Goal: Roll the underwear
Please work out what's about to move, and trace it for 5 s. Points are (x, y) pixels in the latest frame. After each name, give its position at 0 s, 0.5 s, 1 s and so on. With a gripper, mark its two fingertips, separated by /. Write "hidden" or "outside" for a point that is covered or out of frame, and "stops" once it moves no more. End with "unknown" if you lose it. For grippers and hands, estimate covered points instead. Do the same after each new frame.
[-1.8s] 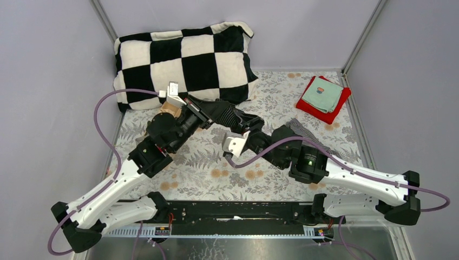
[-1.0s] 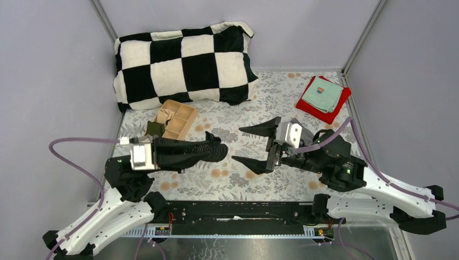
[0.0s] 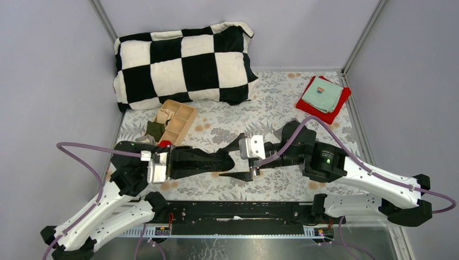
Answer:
rolled black striped underwear: (216, 162) (229, 147) (242, 133) (249, 122) (255, 116) (261, 122) (267, 125) (271, 128) (262, 144) (254, 154) (245, 152)
wooden divided organizer box: (169, 134) (169, 134) (169, 134) (169, 134) (169, 134) (169, 134) (172, 132) (198, 139) (207, 149) (209, 154) (209, 154)
robot's left gripper: (223, 164)/(223, 168) (224, 139)/(224, 171) (196, 106)/(213, 115) (174, 115)/(191, 105) (181, 120)/(192, 112) (178, 117)/(185, 110) (186, 119)/(186, 119) (213, 142)/(213, 142) (224, 159)/(224, 159) (222, 167)/(222, 167) (220, 160)/(227, 161)
robot's right gripper: (218, 174)/(216, 153) (220, 154)/(220, 154) (246, 134)/(246, 134) (241, 121)/(241, 121) (259, 121)/(259, 121) (264, 128)/(264, 128) (269, 129)/(269, 129) (274, 131)/(274, 131) (265, 145)/(265, 145) (256, 154)/(256, 154) (246, 149)/(246, 149)

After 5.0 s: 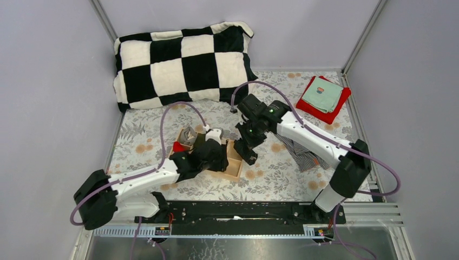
rolled black striped underwear: (245, 152) (243, 151) (240, 150) (239, 151) (238, 151) (238, 151) (238, 151) (238, 151) (238, 151) (228, 145) hidden
wooden divided organizer box: (209, 154) (209, 154) (209, 154) (209, 154) (209, 154) (209, 154) (209, 154) (209, 154) (209, 154) (201, 152) (170, 146)
robot's left gripper: (220, 161)/(228, 163) (206, 143)/(216, 143) (202, 142)/(213, 141) (202, 142)/(213, 142) (203, 142)/(214, 141) (203, 142)/(214, 141) (203, 142)/(214, 141) (202, 142)/(216, 142) (194, 131)/(208, 130) (189, 125)/(204, 123) (187, 126)/(202, 124)
robot's right gripper: (247, 150)/(247, 150) (244, 148)/(244, 148) (241, 148)/(241, 148) (239, 149)/(239, 149) (237, 150)/(237, 150) (234, 151)/(239, 148) (230, 147)/(241, 143) (237, 139)/(250, 135) (255, 153)/(260, 154) (241, 152)/(246, 153) (213, 124)/(222, 124)

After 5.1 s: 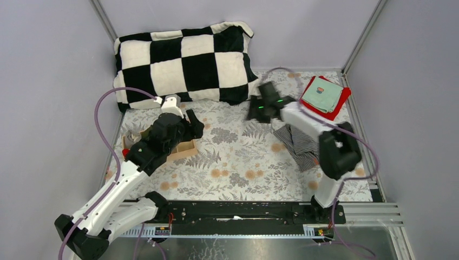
rolled black striped underwear: hidden hidden (184, 127) (178, 126) (173, 125) (167, 124) stops
wooden divided organizer box: (160, 144) (160, 144) (159, 144) (154, 144) (148, 145) (143, 146) stops
grey striped underwear with orange trim: (304, 145) (304, 145) (304, 144) (291, 145) (278, 147) (264, 149) (264, 151) (251, 169) (239, 182) stops
robot's left gripper: (187, 126)/(203, 124) (200, 136)/(214, 135) (213, 146)/(225, 146) (209, 149)/(222, 147) (195, 148)/(208, 144) (190, 143)/(202, 137) (213, 151)/(224, 148) (217, 158)/(229, 156) (208, 147)/(221, 143) (190, 150)/(203, 144) (188, 153)/(201, 147)
robot's right gripper: (247, 119)/(258, 121) (296, 141)/(313, 149) (290, 156)/(304, 165) (279, 160)/(293, 165) (227, 144)/(240, 145) (255, 128)/(269, 128) (264, 132)/(274, 132) (272, 166)/(278, 168) (251, 155)/(266, 153) (227, 153)/(236, 149) (224, 163)/(231, 158)

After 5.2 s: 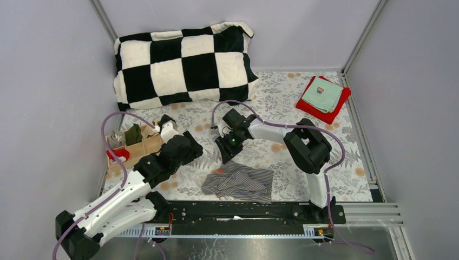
grey striped underwear with orange trim: (239, 182) (252, 171) (260, 161) (263, 157) (268, 157) (270, 158) (271, 158) (271, 158) (264, 142) (251, 141) (242, 156)
robot's left gripper: (188, 153)/(201, 147) (190, 154)/(203, 148) (202, 149)/(215, 145) (208, 145)/(221, 142) (217, 139)/(231, 137) (230, 129)/(241, 127) (236, 131)/(244, 130) (243, 129)/(244, 129) (235, 115)/(235, 115) (212, 114)/(212, 114) (194, 129)/(194, 129)
robot's right gripper: (224, 163)/(228, 160) (251, 149)/(251, 149) (262, 134)/(262, 134) (265, 136)/(265, 136) (294, 142)/(294, 142) (298, 135)/(298, 135) (299, 136)/(299, 136) (300, 135)/(300, 135) (296, 125)/(296, 125) (289, 122)/(289, 122) (286, 138)/(286, 138)

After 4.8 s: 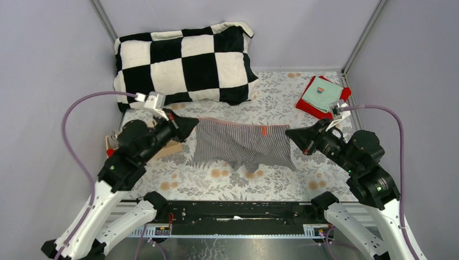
grey striped underwear with orange trim: (243, 144) (243, 156) (244, 153) (244, 149) (243, 149) (241, 149) (236, 149) (236, 149) (238, 149) stops
robot's left gripper: (198, 119)/(198, 119) (208, 134)/(208, 134) (211, 113)/(219, 111) (219, 128)/(220, 128) (215, 146)/(215, 146) (204, 148)/(204, 148) (205, 141)/(211, 139) (215, 137)/(219, 136) (216, 134)/(221, 133) (234, 155)/(236, 156) (235, 167)/(237, 168)
robot's right gripper: (286, 130)/(286, 130) (281, 146)/(281, 146) (285, 128)/(293, 130) (276, 128)/(277, 128) (277, 142)/(278, 142) (287, 140)/(287, 140) (278, 133)/(279, 133) (270, 168)/(270, 168) (276, 165)/(276, 165) (270, 140)/(270, 140) (268, 137)/(268, 137)

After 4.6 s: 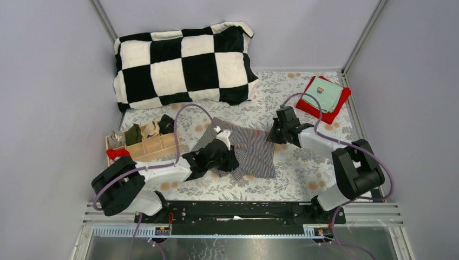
robot's left gripper: (235, 162)/(238, 163) (235, 169)/(236, 169) (233, 172)/(238, 173) (211, 145)/(221, 144) (186, 153)/(197, 148) (189, 156)/(197, 154) (200, 153)/(200, 153) (206, 165)/(206, 165) stops
robot's right gripper: (268, 139)/(268, 139) (269, 135)/(269, 135) (274, 132)/(275, 132) (278, 127)/(288, 129) (255, 120)/(265, 123) (236, 120)/(246, 121) (238, 121)/(248, 122) (215, 121)/(225, 121) (210, 130)/(219, 128) stops

